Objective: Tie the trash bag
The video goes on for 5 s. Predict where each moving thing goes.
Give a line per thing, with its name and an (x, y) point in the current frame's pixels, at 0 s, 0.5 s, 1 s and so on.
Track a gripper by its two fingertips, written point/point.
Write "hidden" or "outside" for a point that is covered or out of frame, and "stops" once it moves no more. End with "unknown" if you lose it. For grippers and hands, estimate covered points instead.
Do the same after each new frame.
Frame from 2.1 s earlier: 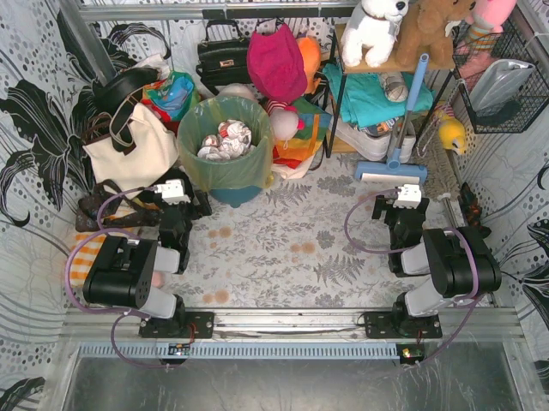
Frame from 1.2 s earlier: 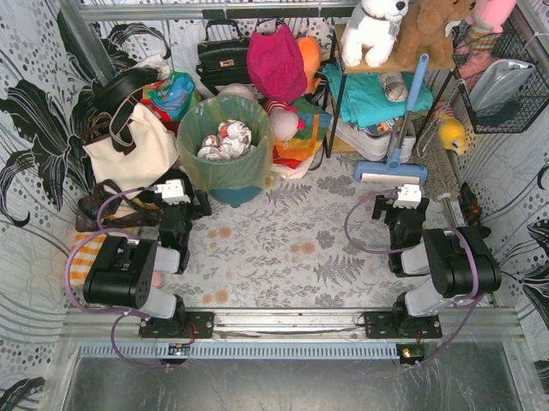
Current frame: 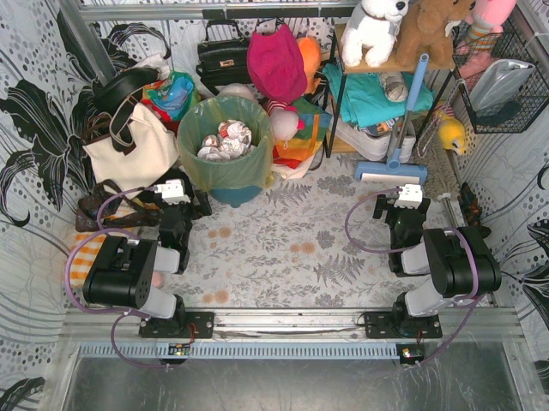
robot's left gripper: (177, 193)/(204, 190) (177, 194)/(205, 191) (174, 182)/(202, 176) (164, 178)/(196, 174) (154, 179)/(187, 174) (177, 173)/(208, 171) (157, 171)/(188, 165) (156, 160)/(185, 150) (160, 140)/(180, 129) (168, 141)/(178, 135) (177, 139)/(182, 137)
robot's right gripper: (384, 197)/(413, 200) (384, 197)/(413, 200) (384, 198)/(413, 200) (383, 197)/(412, 200) (386, 175)/(416, 177) (361, 145)/(388, 147) (291, 133)/(313, 132) (264, 124)/(282, 125) (265, 120)/(283, 122) (263, 120)/(278, 122) (266, 120)/(274, 121)

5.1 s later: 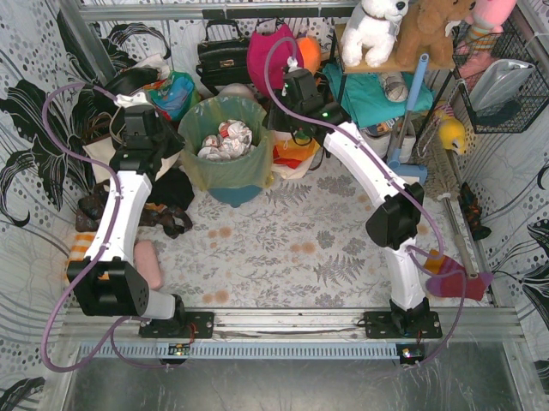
teal plastic trash bin: (226, 150) (229, 152) (232, 154) (248, 168) (280, 199) (300, 224) (294, 228) (289, 226) stops
yellow translucent trash bag: (226, 144) (228, 146) (233, 149) (248, 164) (280, 197) (300, 221) (294, 224) (289, 222) stops
robot's left gripper: (178, 139)/(181, 137) (179, 142)/(186, 139) (183, 141)/(185, 140) (206, 153)/(209, 153) (237, 194)/(239, 194) (259, 232)/(262, 232) (248, 233)/(254, 232) (229, 230)/(247, 227) (207, 226)/(225, 220) (220, 256)/(234, 250) (236, 265)/(248, 259)
robot's right gripper: (266, 120)/(273, 121) (264, 120)/(271, 121) (267, 123)/(269, 123) (287, 142)/(288, 143) (325, 181)/(326, 181) (345, 207)/(347, 207) (331, 199)/(332, 199) (315, 184)/(328, 184) (334, 167)/(353, 169) (351, 192)/(372, 196) (350, 223)/(367, 229)

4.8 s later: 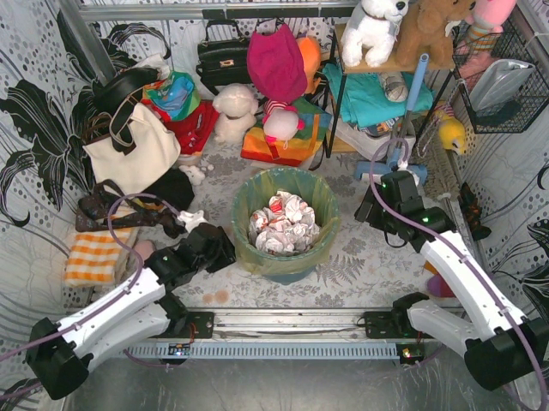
robot's left gripper: (229, 261)/(242, 255) (240, 265)/(252, 260) (241, 265)/(251, 262) (247, 262)/(247, 262) (249, 255)/(249, 255) (250, 253)/(250, 253) (248, 252)/(248, 252) (248, 252)/(248, 252) (248, 252)/(248, 252) (248, 252)/(248, 252) (245, 248)/(245, 248)
robot's right gripper: (356, 214)/(374, 220) (345, 228)/(361, 234) (335, 240)/(348, 245) (327, 243)/(337, 247) (325, 248)/(332, 251) (330, 254)/(331, 254) (343, 247)/(343, 247) (330, 242)/(338, 245) (325, 249)/(330, 252) (324, 246)/(326, 247) (332, 243)/(332, 243)

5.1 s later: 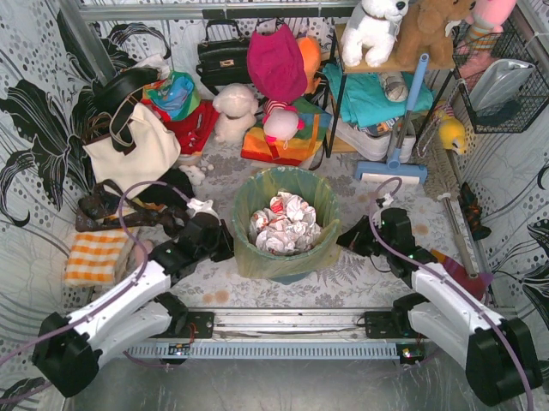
yellow translucent trash bag: (286, 223) (286, 223) (286, 220) (286, 216) (290, 206) (291, 207) (288, 213) (290, 213) (292, 213) (292, 213) (291, 209)
robot's left gripper: (242, 248)/(242, 248) (225, 244)/(225, 244) (220, 230)/(220, 230) (222, 214)/(222, 214) (238, 190)/(238, 190) (266, 209)/(266, 209) (282, 208)/(282, 208) (292, 188)/(292, 188) (289, 187)/(289, 187) (295, 168)/(295, 168) (269, 156)/(269, 156)
robot's right gripper: (335, 240)/(335, 240) (340, 229)/(340, 229) (345, 211)/(345, 211) (345, 197)/(345, 197) (338, 182)/(338, 182) (325, 197)/(325, 197) (296, 205)/(296, 205) (293, 178)/(293, 178) (294, 177)/(294, 177) (294, 180)/(294, 180) (300, 175)/(300, 175)

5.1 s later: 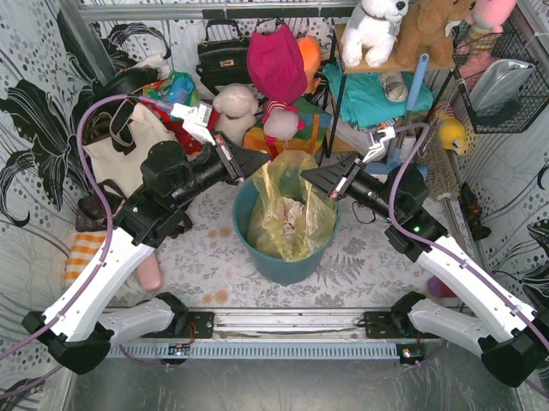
yellow translucent trash bag: (291, 208) (290, 206) (290, 210) (291, 207) (290, 205) (284, 205) (279, 205) (278, 205) (279, 203) (281, 198) (281, 193)
robot's left gripper: (266, 154)/(266, 154) (255, 140)/(255, 140) (239, 161)/(245, 170) (258, 178)/(266, 192) (278, 150)/(282, 166) (233, 132)/(239, 152) (250, 144)/(258, 157) (245, 147)/(253, 160) (250, 120)/(259, 131) (241, 116)/(253, 126) (250, 105)/(261, 114)
robot's right gripper: (302, 171)/(302, 171) (308, 144)/(308, 144) (311, 162)/(313, 157) (300, 176)/(304, 167) (293, 154)/(297, 145) (305, 135)/(308, 123) (292, 140)/(296, 132) (273, 141)/(275, 133) (280, 114)/(274, 102) (310, 128)/(311, 116) (289, 102)/(290, 93)

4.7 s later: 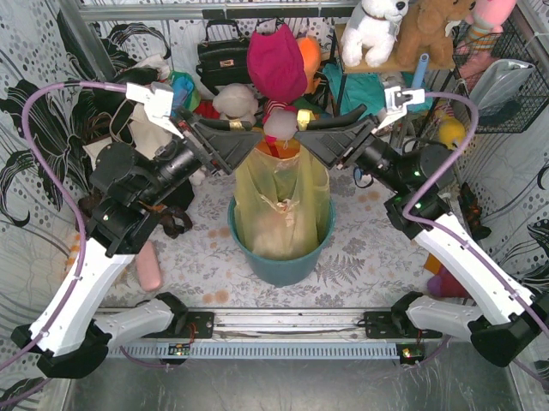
teal plastic trash bin: (281, 229) (279, 222) (277, 220) (275, 219) (274, 218) (270, 216) (265, 214) (267, 213) (275, 211) stops
yellow translucent trash bag: (281, 201) (280, 190) (278, 190) (276, 190) (274, 187) (270, 188) (267, 184) (273, 178) (284, 173) (283, 180) (281, 181)
robot's left gripper: (247, 123)/(259, 132) (243, 109)/(253, 120) (251, 137)/(260, 145) (243, 116)/(252, 127) (239, 131)/(251, 137) (230, 116)/(243, 122) (223, 101)/(236, 107) (249, 114)/(261, 120) (267, 103)/(278, 110) (250, 109)/(262, 114) (234, 103)/(247, 110)
robot's right gripper: (297, 132)/(300, 124) (298, 103)/(298, 92) (287, 133)/(289, 127) (282, 104)/(282, 95) (275, 118)/(277, 113) (293, 112)/(295, 104) (282, 94)/(284, 87) (288, 105)/(292, 98) (304, 73)/(313, 64) (291, 112)/(300, 105) (301, 93)/(308, 83)

